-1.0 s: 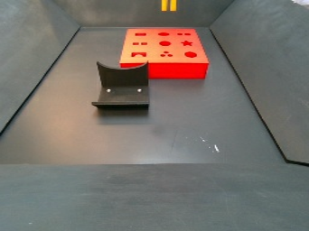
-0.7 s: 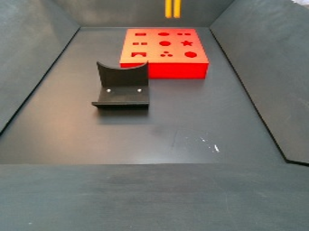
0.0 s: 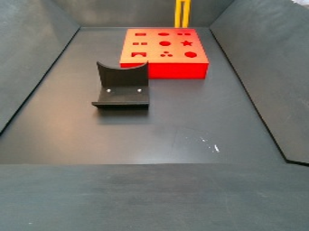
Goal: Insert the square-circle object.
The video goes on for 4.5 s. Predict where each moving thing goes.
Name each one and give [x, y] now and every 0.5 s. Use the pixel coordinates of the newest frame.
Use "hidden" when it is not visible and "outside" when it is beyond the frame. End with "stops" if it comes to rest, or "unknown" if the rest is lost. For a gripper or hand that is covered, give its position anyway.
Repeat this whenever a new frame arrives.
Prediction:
yellow two-pronged peg: [182, 9] [183, 10] [186, 13] [187, 13] [184, 14] [186, 15] [185, 18] [181, 21] stops

